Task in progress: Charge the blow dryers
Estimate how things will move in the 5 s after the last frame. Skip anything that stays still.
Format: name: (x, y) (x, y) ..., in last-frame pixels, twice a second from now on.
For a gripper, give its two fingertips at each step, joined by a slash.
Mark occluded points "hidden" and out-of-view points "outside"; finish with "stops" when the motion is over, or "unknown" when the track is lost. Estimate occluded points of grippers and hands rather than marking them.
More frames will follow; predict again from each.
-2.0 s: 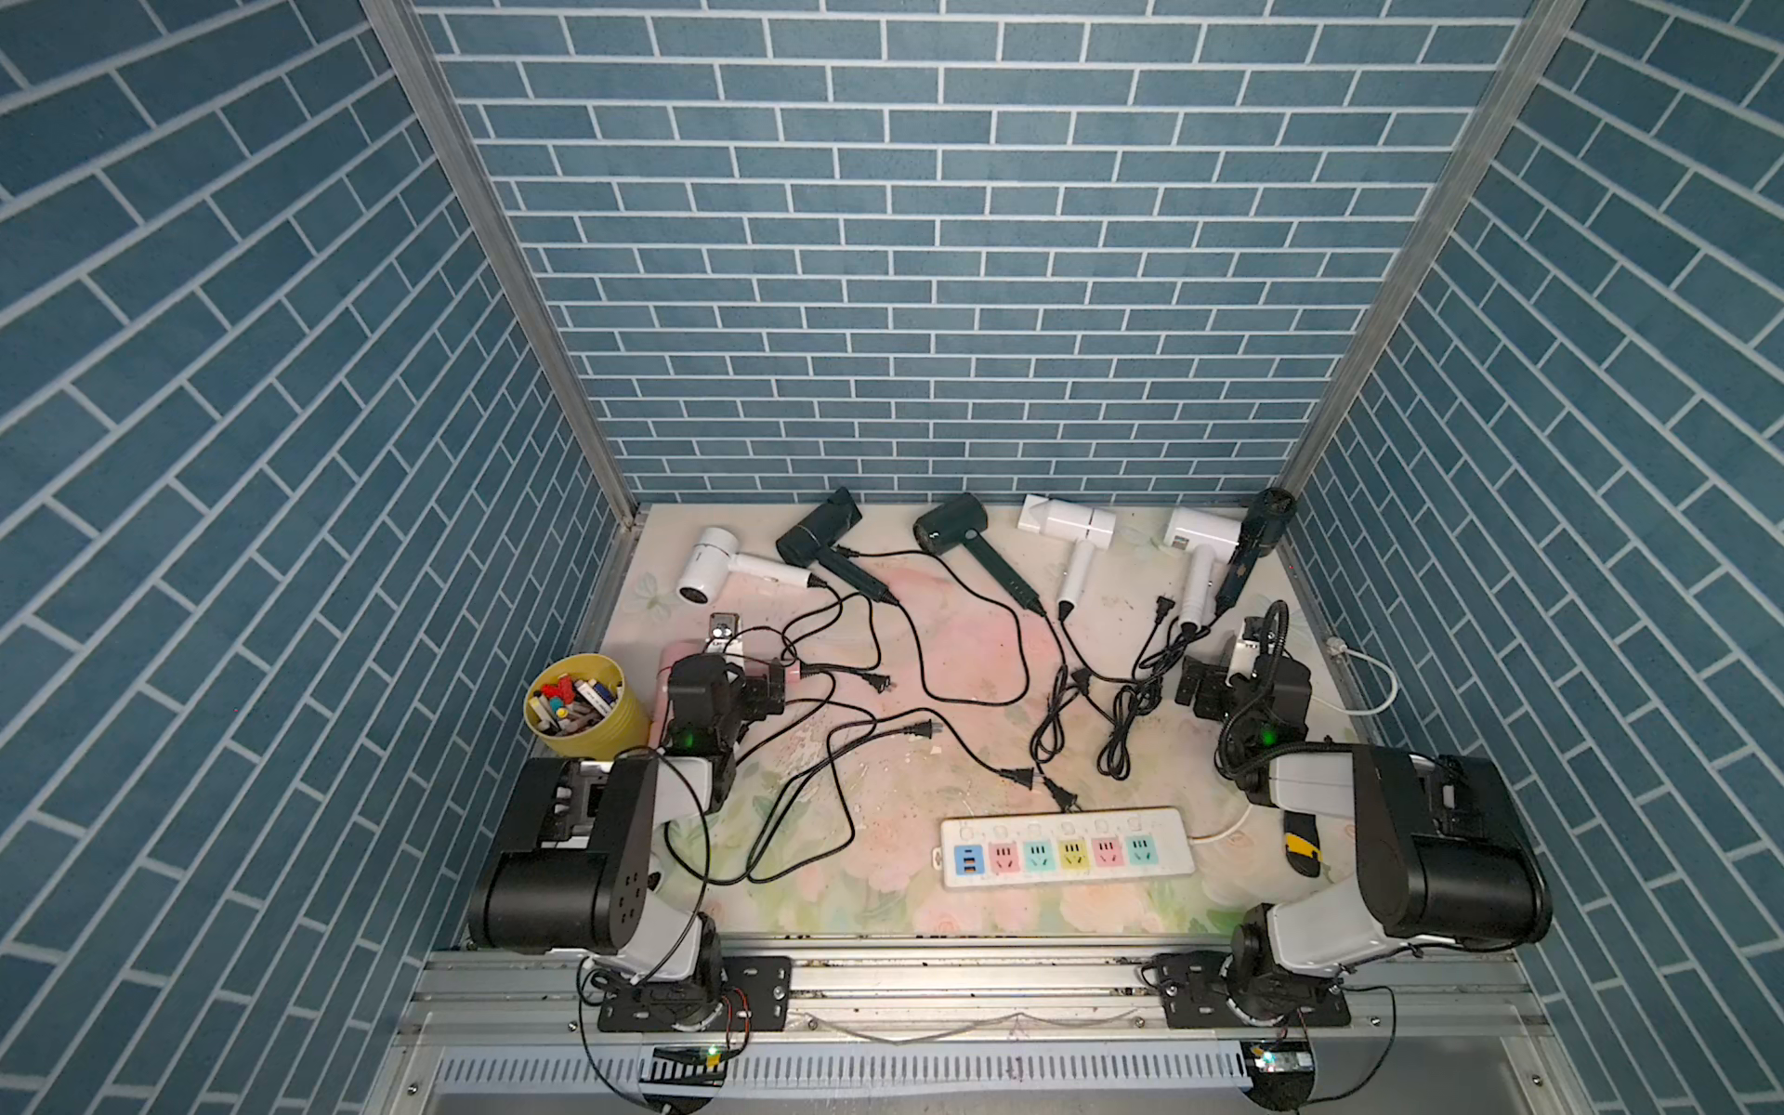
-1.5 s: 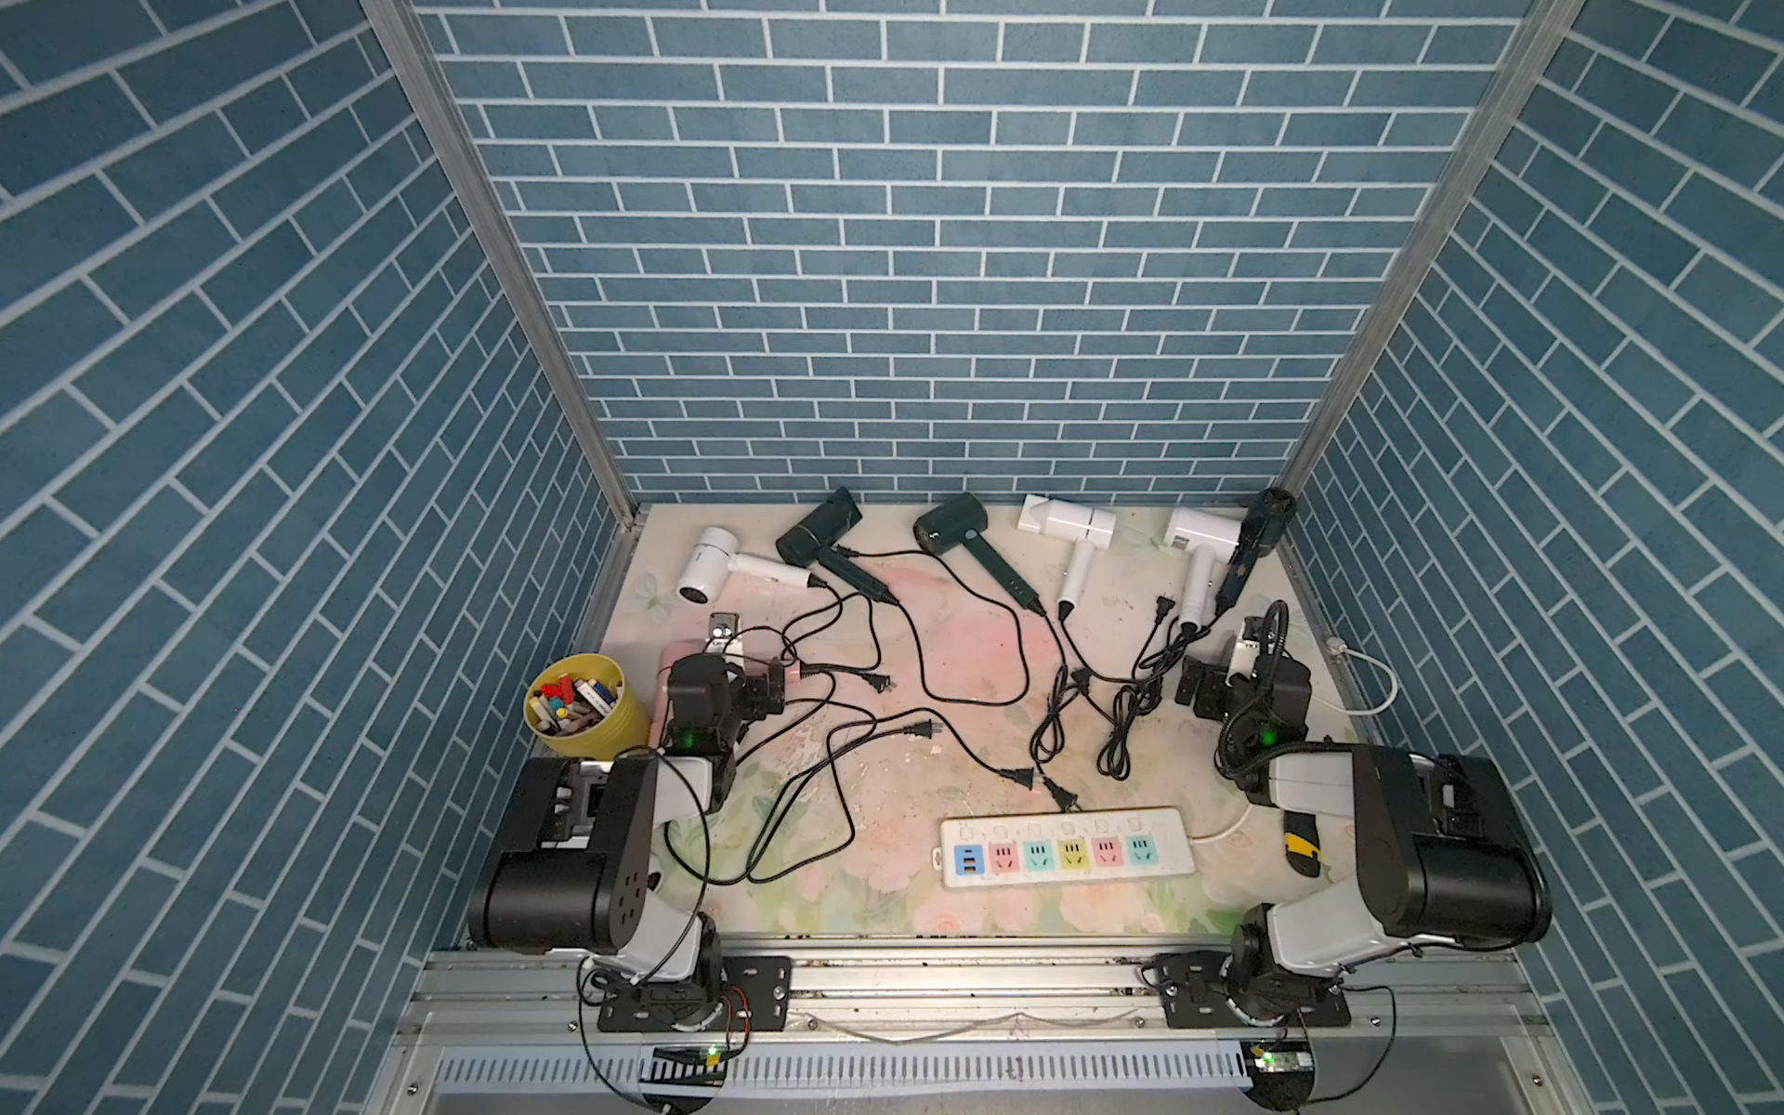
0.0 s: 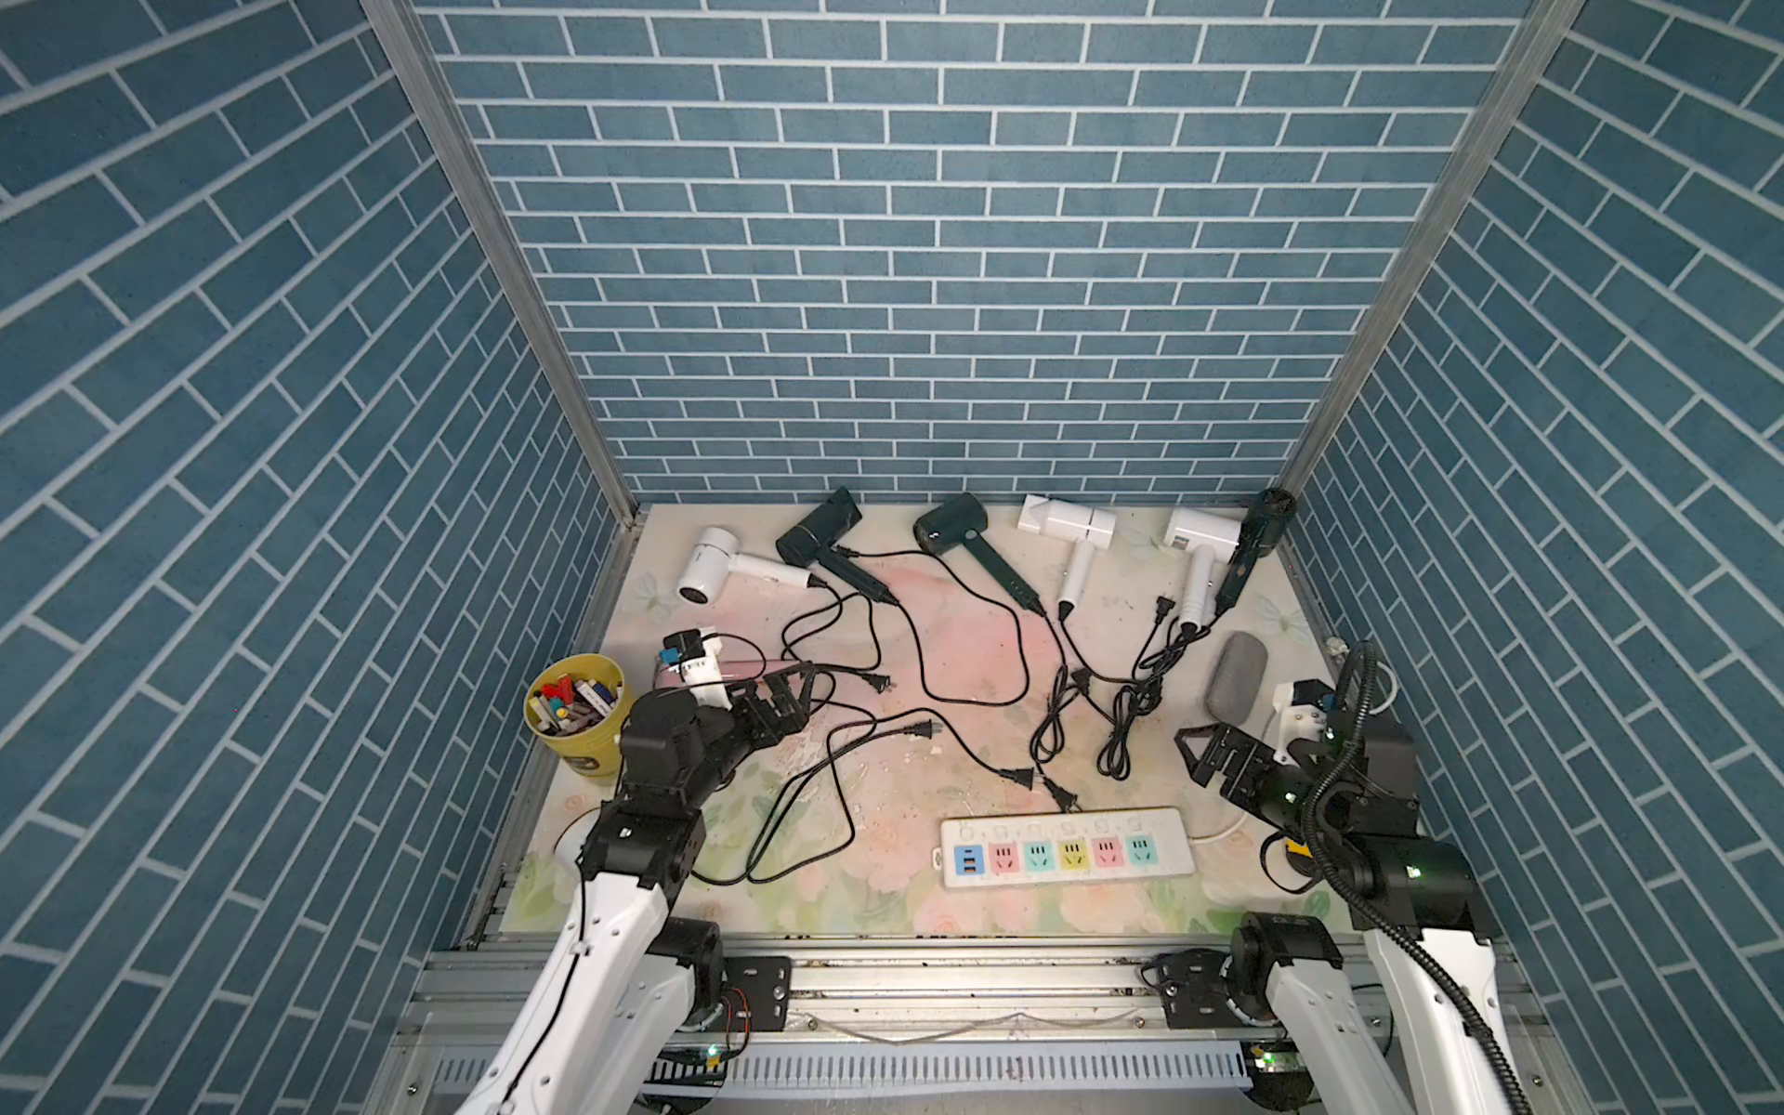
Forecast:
white power strip: (1065, 847) (1065, 847) (1065, 847) (1054, 839) (1048, 811) (1043, 783) stops
left gripper: (803, 672)/(817, 708) (811, 666)/(828, 697) (817, 663)/(833, 694) (817, 663)/(833, 694) (838, 673)/(849, 708) (859, 683)/(864, 722) (873, 683)/(874, 726) (886, 685)/(882, 734) (893, 688)/(886, 737) stops
right gripper: (1193, 778)/(1179, 733) (1129, 842)/(1101, 806) (1081, 928)/(1062, 895) (1051, 903)/(1040, 845) (1058, 850)/(1051, 797) (1065, 797)/(1062, 750) (1121, 714)/(1124, 667) (1165, 681)/(1169, 643) (1177, 657)/(1178, 623) (1182, 631)/(1181, 601) (1183, 623)/(1179, 595)

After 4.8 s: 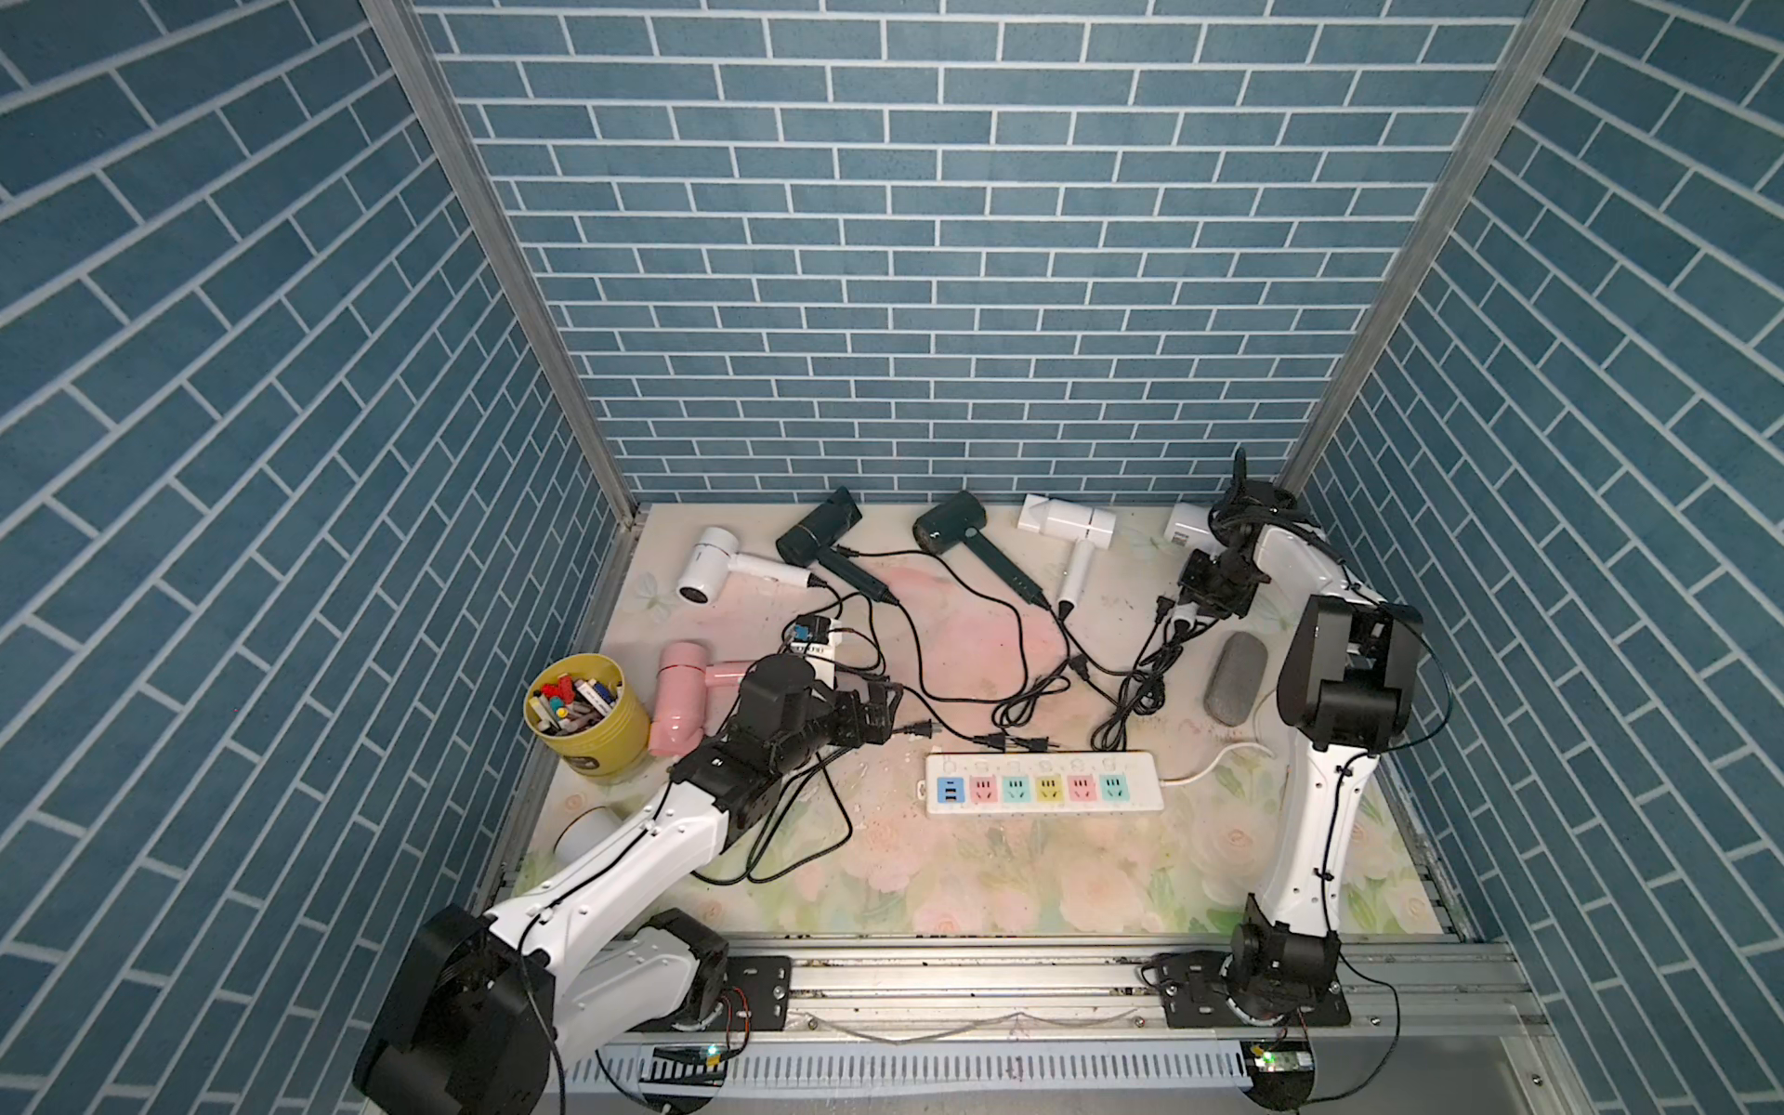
right gripper: (1185, 616)/(1182, 588) (1170, 636)/(1165, 605) (1104, 661)/(1105, 619) (1031, 655)/(1033, 616) (1039, 636)/(1041, 603) (1133, 622)/(1138, 590) (1133, 622)/(1138, 594) (1112, 619)/(1119, 596) (1112, 615)/(1114, 593) (1170, 620)/(1160, 593) (1155, 627)/(1139, 602)

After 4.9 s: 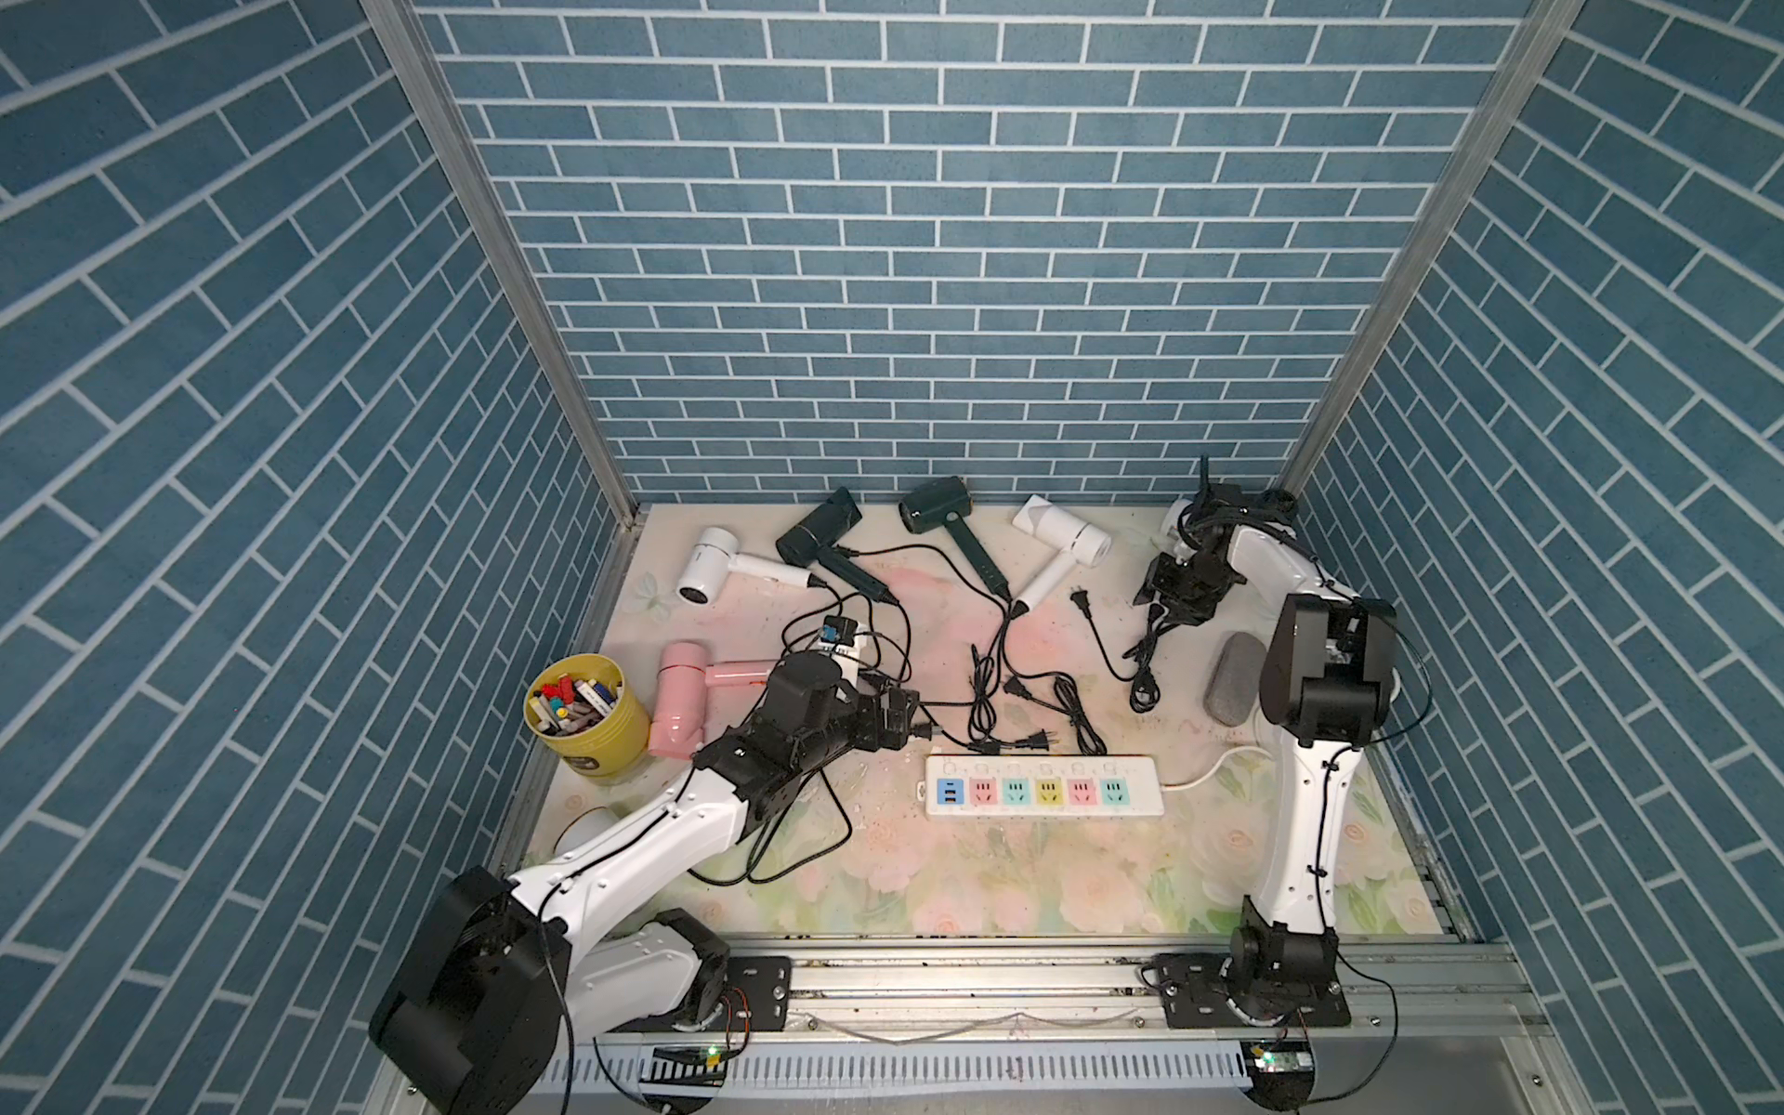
left gripper: (920, 694)/(909, 744) (920, 696)/(909, 746) (922, 698)/(911, 747) (926, 701)/(914, 748) (927, 703)/(915, 750) (933, 707)/(918, 755) (961, 723)/(938, 772) (1054, 769)/(1015, 814) (1118, 889)/(1073, 928) (1145, 859)/(1109, 898) (1136, 819)/(1107, 858)
right gripper: (1154, 624)/(1137, 599) (1161, 637)/(1146, 612) (1154, 658)/(1141, 633) (1137, 679)/(1126, 655) (1139, 678)/(1127, 656) (1148, 678)/(1136, 659) (1157, 669)/(1149, 653) (1146, 672)/(1140, 655) (1140, 691)/(1137, 672) (1154, 692)/(1154, 672) (1152, 696)/(1152, 676)

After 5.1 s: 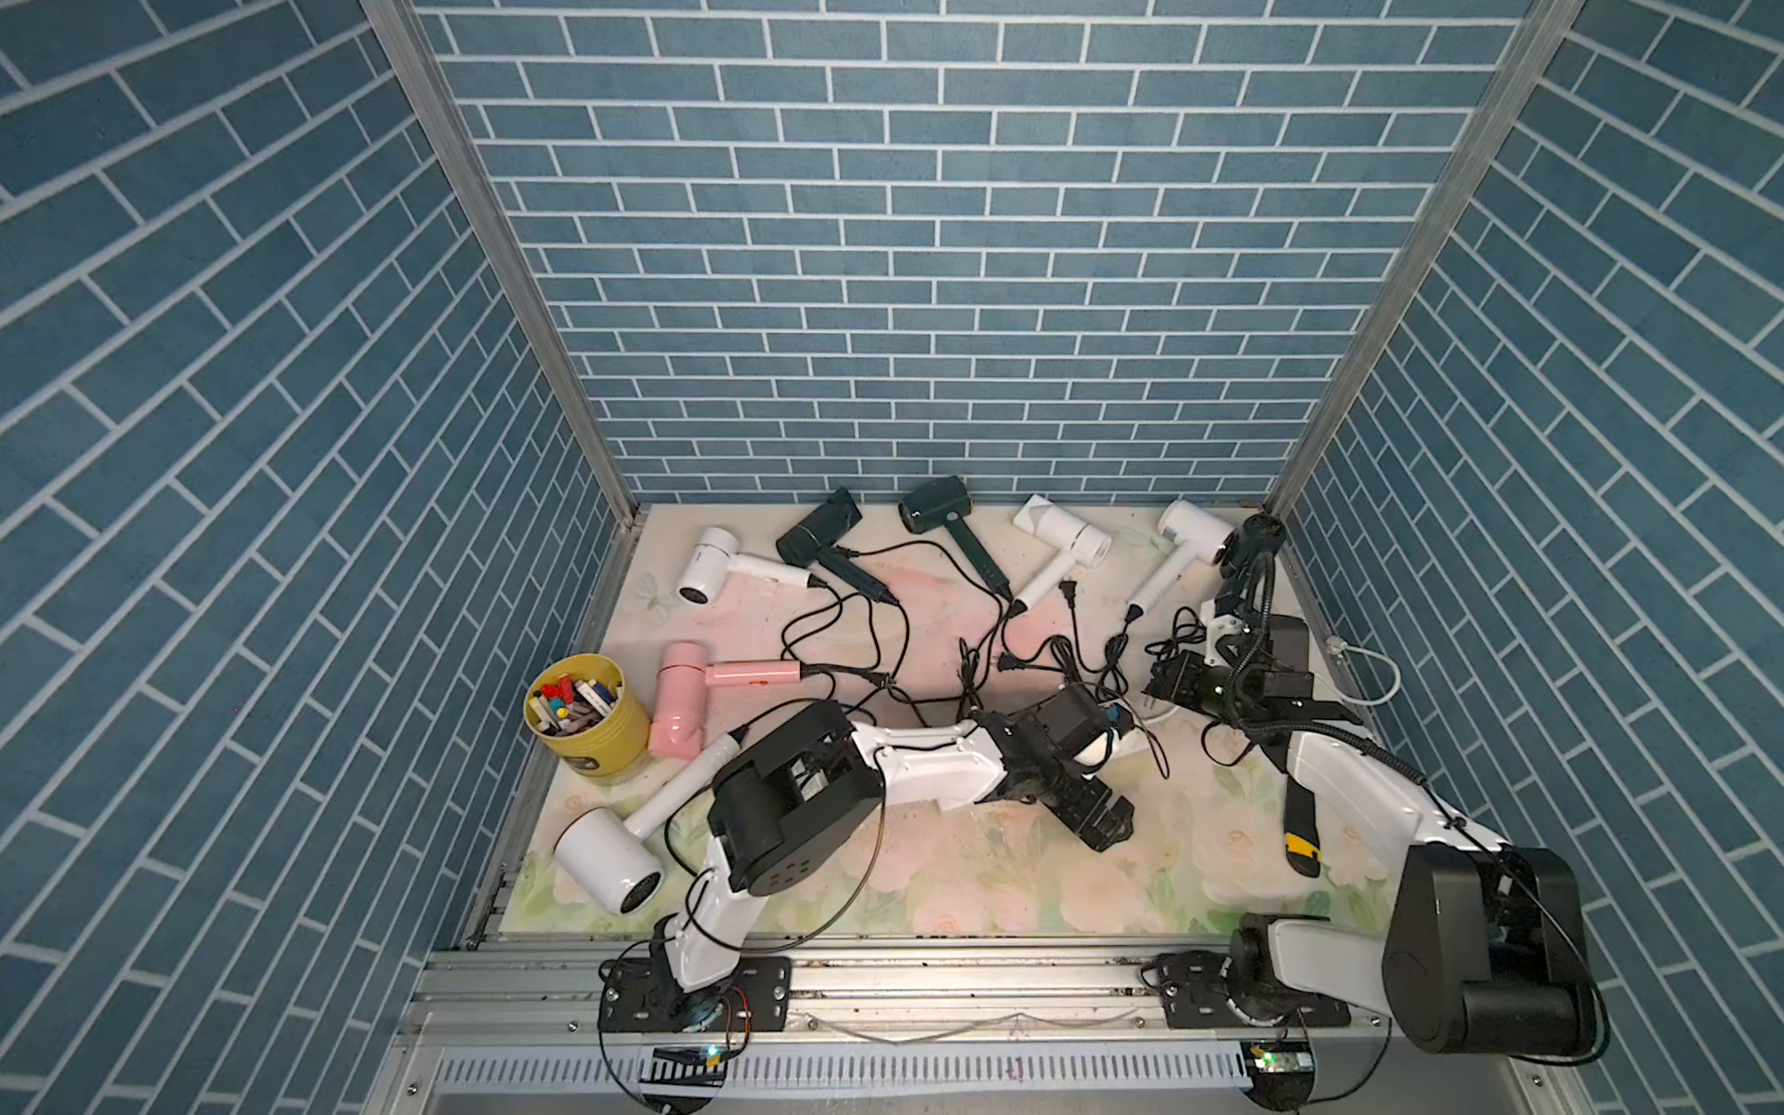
black plug: (1154, 689) (1126, 714) (1121, 722) (1121, 705) (1125, 700) (1132, 697) (1134, 691) (1132, 689) (1128, 694) (1123, 701) (1122, 710)
left gripper: (1134, 811)/(1107, 850) (1065, 736)/(1034, 778) (1020, 719)/(995, 761) (1054, 716)/(1026, 755) (1111, 709)/(1084, 740) (1127, 704)/(1096, 734) (1127, 707)/(1090, 740) (1126, 708)/(1083, 746) (1125, 712)/(1080, 750) (1124, 720)/(1080, 755) (1116, 728)/(1076, 759)
right gripper: (1151, 697)/(1151, 677) (1126, 725)/(1123, 705) (1121, 733)/(1118, 714) (1121, 716)/(1118, 697) (1125, 711)/(1125, 692) (1132, 708)/(1132, 689) (1135, 702)/(1135, 683) (1135, 700)/(1135, 680) (1130, 705)/(1130, 686) (1126, 712)/(1126, 692) (1125, 720)/(1125, 701)

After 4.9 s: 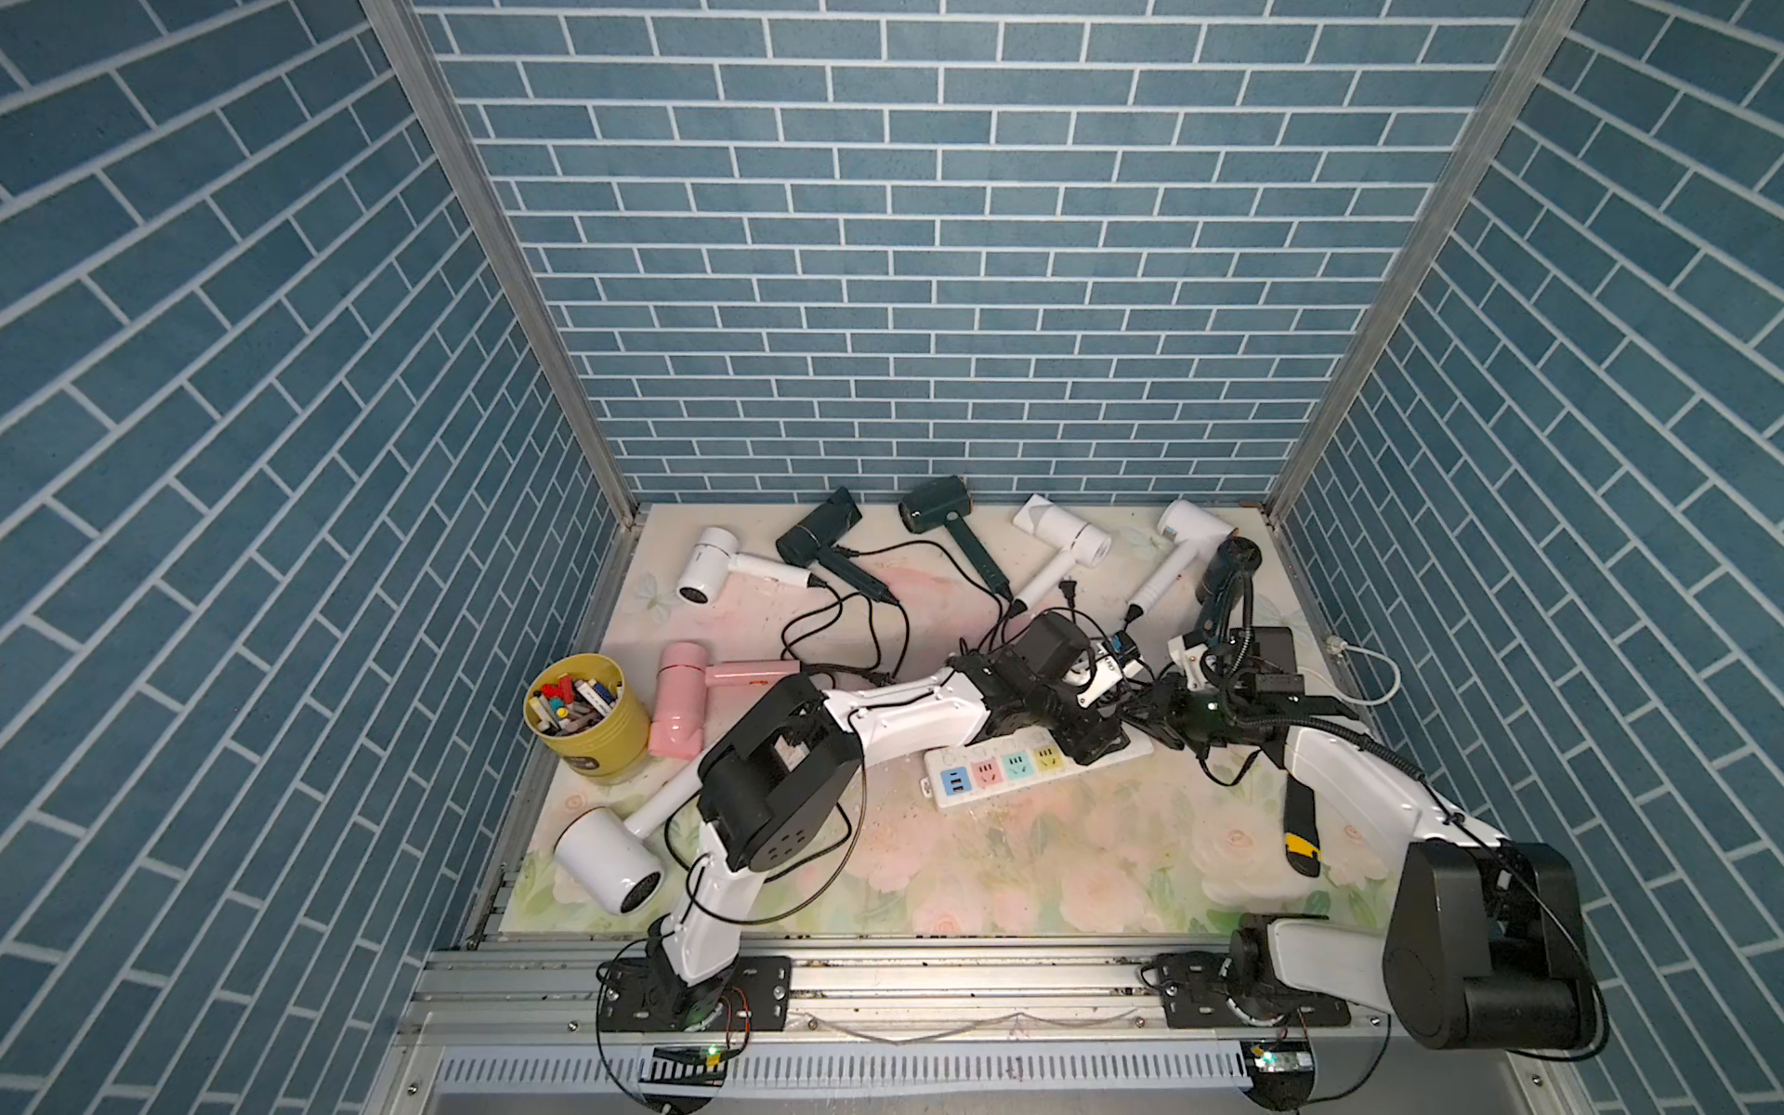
left gripper: (1129, 736)/(1087, 764) (1065, 697)/(1031, 739) (1007, 695)/(983, 736) stops
right gripper: (1126, 716)/(1126, 697) (1121, 736)/(1121, 716) (1118, 743)/(1118, 721) (1114, 740)/(1112, 718) (1109, 736)/(1107, 714) (1109, 740)/(1106, 718) (1109, 745)/(1104, 723) stops

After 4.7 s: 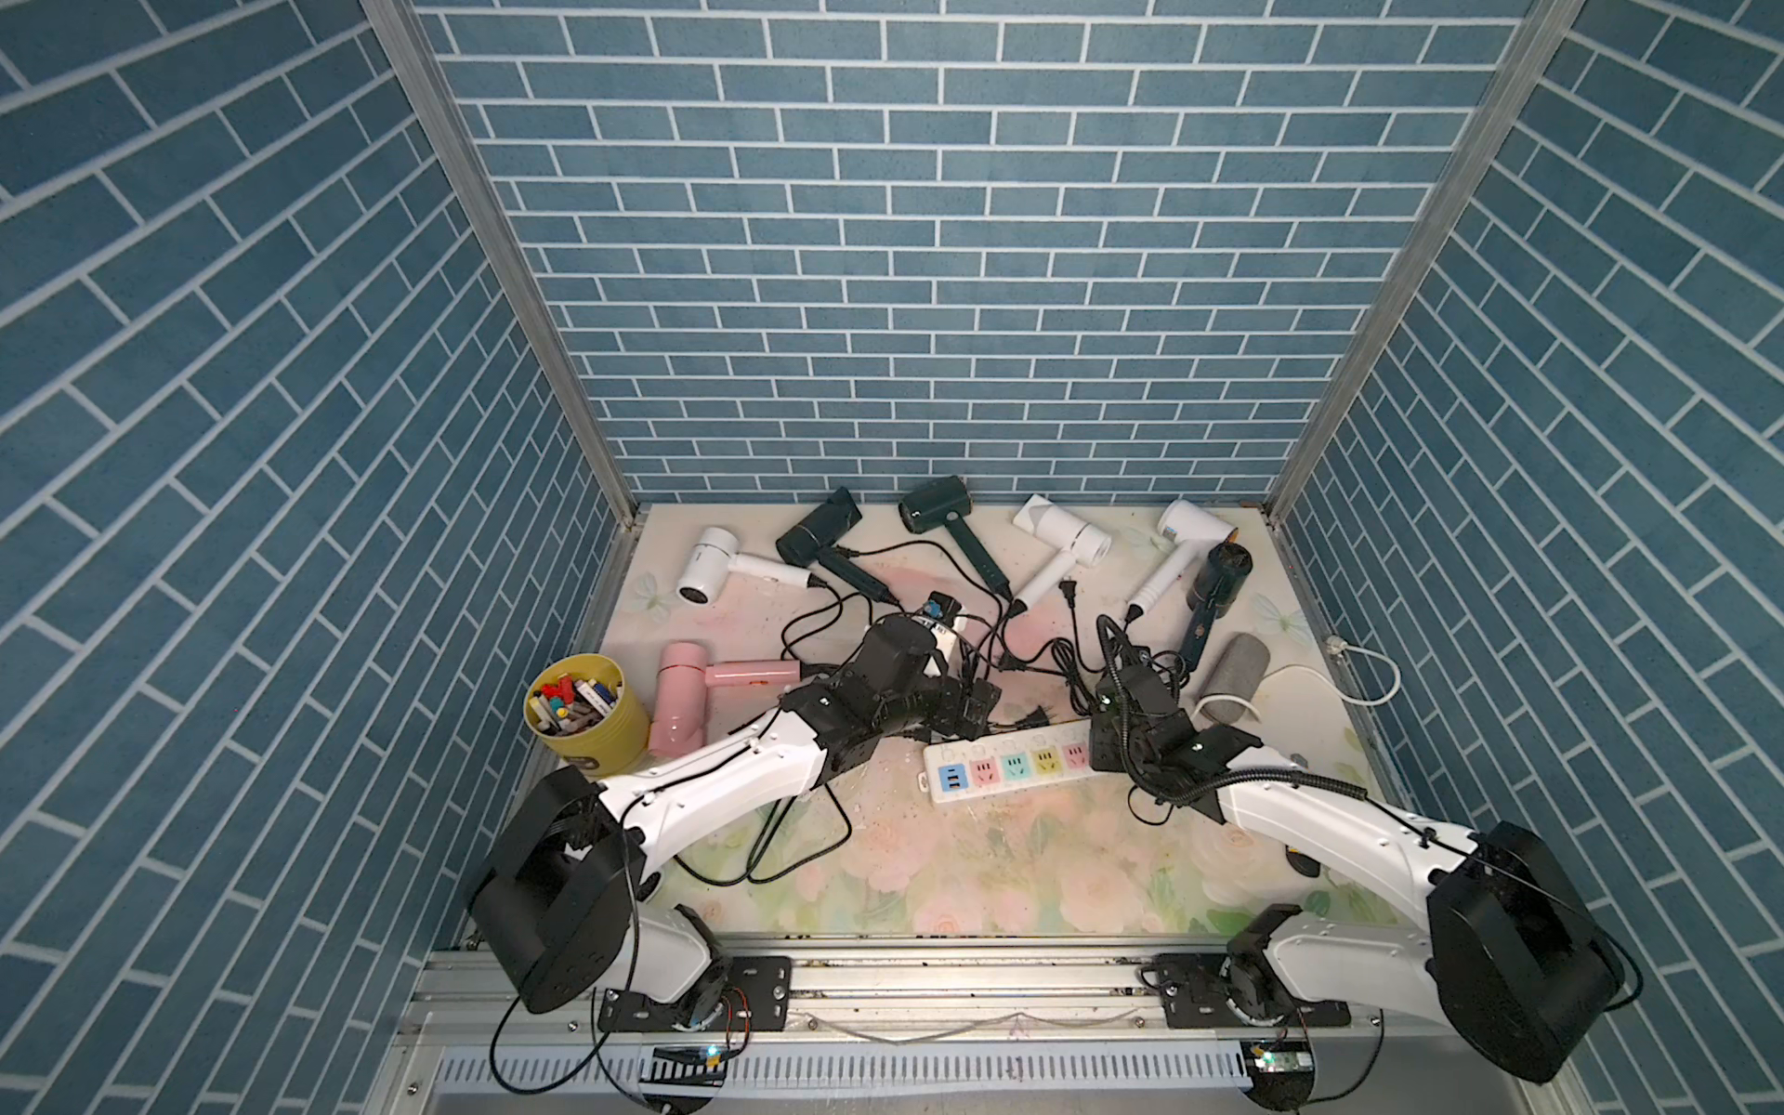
right gripper: (1098, 755)/(1098, 730) (1098, 753)/(1098, 728) (1109, 755)/(1107, 730) (1119, 697)/(1114, 661) (1142, 670)/(1137, 637) (1166, 649)/(1159, 620) (1172, 621)/(1165, 593) (1140, 630)/(1134, 605) (1130, 646)/(1125, 616) (1135, 652)/(1128, 621) (1159, 628)/(1148, 604)

